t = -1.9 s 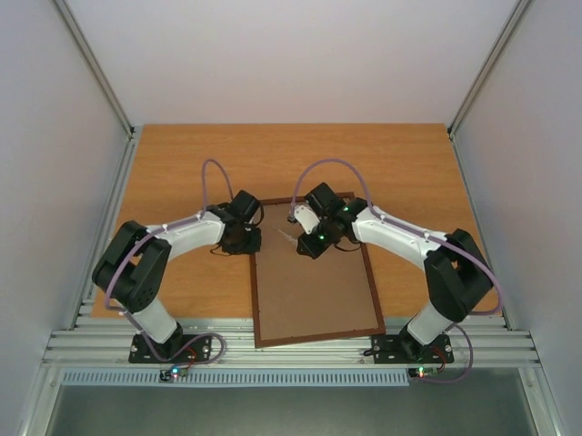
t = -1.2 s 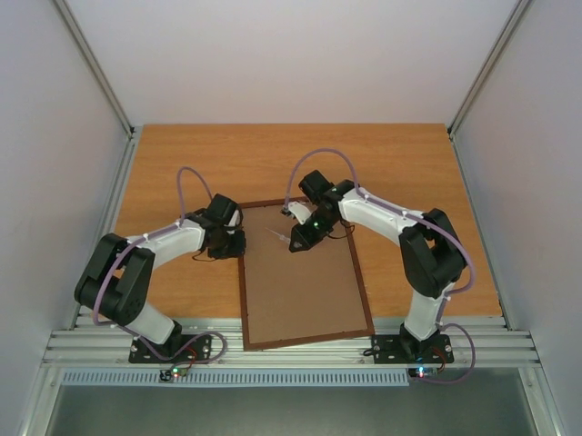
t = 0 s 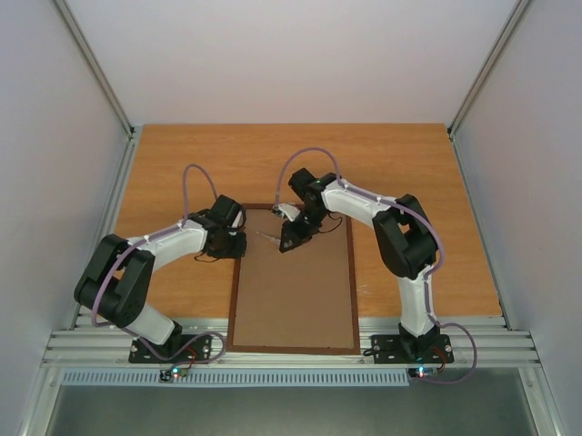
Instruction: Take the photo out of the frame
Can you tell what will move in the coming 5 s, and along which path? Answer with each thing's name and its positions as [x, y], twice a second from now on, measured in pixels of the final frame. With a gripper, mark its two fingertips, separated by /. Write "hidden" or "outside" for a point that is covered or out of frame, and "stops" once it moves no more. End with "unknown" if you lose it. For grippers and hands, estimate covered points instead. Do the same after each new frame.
brown wooden picture frame: [295, 272] [299, 272] [299, 272] [300, 272] [303, 271] stops
clear-handled screwdriver: [276, 240] [271, 236] [272, 235] [273, 233] [275, 229] [274, 224] [267, 205] [265, 203] [289, 204] [338, 207] [379, 216]
robot's left gripper: [240, 250]/[244, 250] [245, 249]/[248, 249] [245, 249]/[249, 249] [247, 248]/[251, 249] [250, 247]/[253, 247] [251, 246]/[255, 247] [253, 247]/[256, 247] [252, 247]/[256, 247] [254, 247]/[258, 248] [246, 247]/[260, 247] [229, 254]/[252, 253]
robot's right gripper: [282, 251]/[283, 248] [276, 246]/[277, 244] [277, 244]/[278, 242] [277, 243]/[278, 241] [278, 238]/[279, 236] [276, 233]/[277, 231] [262, 211]/[264, 208] [256, 206]/[258, 203] [262, 200]/[263, 197] [340, 209]/[343, 207] [377, 219]/[381, 218]

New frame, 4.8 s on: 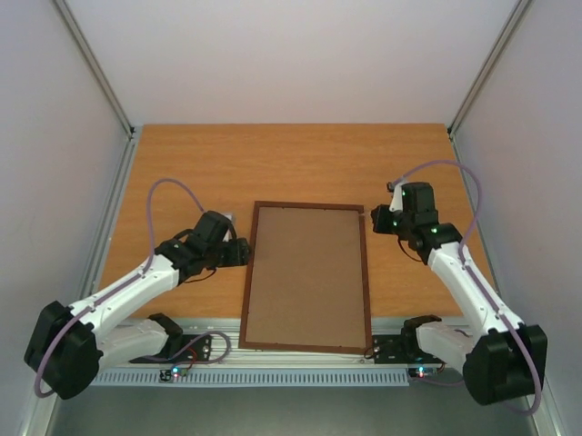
brown wooden picture frame: [306, 272] [306, 272] [306, 272] [296, 267] [276, 260] [271, 248] [279, 244] [290, 243] [290, 243] [292, 243] [301, 244]
clear-handled screwdriver: [376, 213] [383, 222] [381, 222] [380, 223] [378, 223] [375, 224] [374, 225] [372, 225] [371, 226] [369, 226] [365, 227]
robot's left gripper: [232, 249]/[253, 249] [239, 249]/[259, 248] [251, 240]/[260, 241] [243, 241]/[246, 241] [208, 259]/[212, 257] [209, 267]/[211, 264] [236, 272]/[239, 267] [226, 260]/[243, 246] [187, 236]/[211, 223] [201, 238]/[222, 225] [217, 251]/[235, 240]
robot's right gripper: [372, 213]/[376, 212] [380, 223]/[384, 221] [378, 224]/[382, 223] [377, 224]/[381, 223] [375, 225]/[379, 223] [372, 225]/[376, 224] [371, 225]/[375, 224] [370, 226]/[374, 224] [368, 226]/[371, 225] stops

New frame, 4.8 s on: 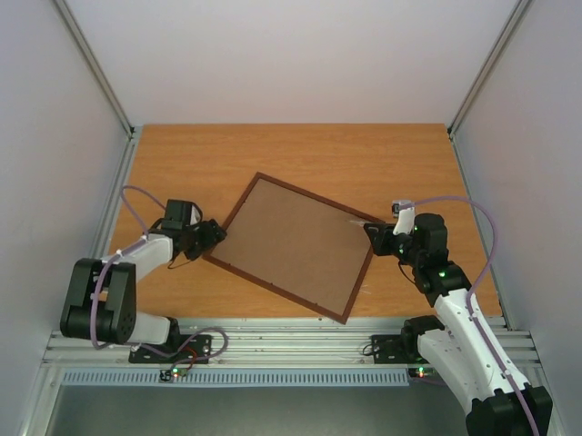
brown wooden picture frame: [297, 243] [308, 245] [319, 246] stops
clear-handled screwdriver: [368, 226] [357, 227] [346, 229] [319, 235] [294, 241] [279, 232] [274, 230] [269, 235] [266, 242] [263, 249] [262, 253]
robot's left gripper: [209, 243]/[227, 232] [227, 265]/[245, 256] [240, 279]/[258, 271] [235, 268]/[252, 258] [241, 245]/[253, 233] [254, 231]/[260, 223] [256, 225]/[257, 224] [249, 225]/[249, 225] [246, 232]/[246, 232] [245, 239]/[246, 239] [246, 241]/[247, 241]
robot's right gripper: [365, 226]/[369, 224] [361, 227]/[364, 225] [349, 229]/[352, 227] [318, 241]/[321, 238] [295, 243]/[297, 240] [280, 234]/[283, 232] [276, 234]/[278, 232] [273, 241]/[276, 238] [275, 260]/[281, 246] [274, 261]/[276, 243] [272, 265]/[272, 250]

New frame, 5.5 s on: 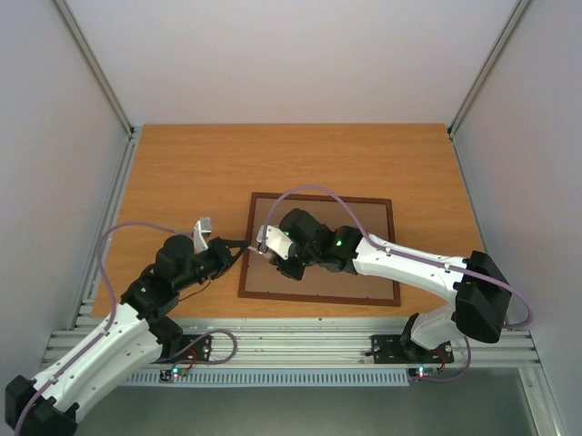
clear-handled screwdriver: [262, 253] [270, 251] [275, 252] [275, 259] [274, 267] stops
robot's left gripper: [246, 241]/[246, 240] [221, 242]/[229, 237] [221, 247]/[232, 242] [236, 255]/[243, 251] [241, 260]/[246, 258] stops
robot's right gripper: [272, 261]/[272, 256] [284, 260]/[283, 255] [289, 258]/[289, 254] [288, 266]/[288, 263] [287, 275]/[287, 271] stops

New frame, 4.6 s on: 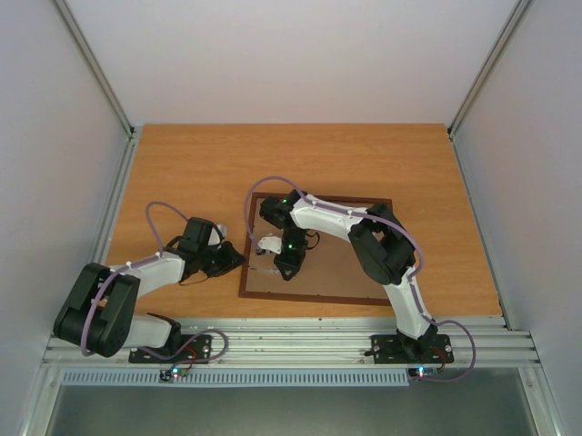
clear-handled screwdriver: [273, 271] [272, 270] [272, 269] [272, 269] [268, 263] [264, 256] [267, 255] [269, 253] [260, 250] [251, 253] [248, 258]
robot's left gripper: [244, 259]/[246, 258] [244, 260]/[246, 259] [244, 260]/[246, 259] [246, 258]/[247, 257] [246, 258]/[247, 257] [245, 259]/[246, 259] [244, 268]/[246, 267] [232, 259]/[244, 249] [234, 260]/[240, 246] [237, 244]/[238, 238] [235, 241]/[235, 240]
robot's right gripper: [288, 279]/[288, 276] [286, 278]/[286, 275] [286, 278]/[286, 275] [284, 277]/[285, 274] [283, 276]/[284, 273] [270, 262]/[270, 258] [264, 259]/[265, 255] [270, 251]/[271, 246] [260, 250]/[262, 245] [253, 252]/[255, 248] [250, 261]/[255, 250]

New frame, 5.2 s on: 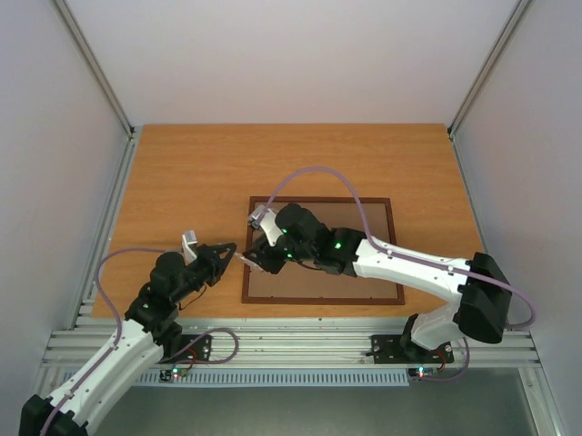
clear-handled screwdriver: [246, 261] [247, 261] [248, 262] [251, 260] [264, 259] [277, 273] stops
robot's left gripper: [235, 245]/[235, 244] [236, 247]/[236, 246] [237, 248]/[237, 247] [237, 248]/[238, 247] [227, 252]/[234, 247] [232, 265]/[240, 260] [242, 266]/[248, 261] [245, 265]/[250, 261] stops
robot's right gripper: [246, 257]/[251, 244] [253, 272]/[256, 260] [249, 272]/[251, 262] [249, 269]/[250, 265] [273, 269]/[273, 265] [286, 281]/[285, 278] [282, 282]/[281, 279] [282, 283]/[282, 280] [280, 282]/[280, 279] [279, 281]/[279, 278] [284, 284]/[283, 281]

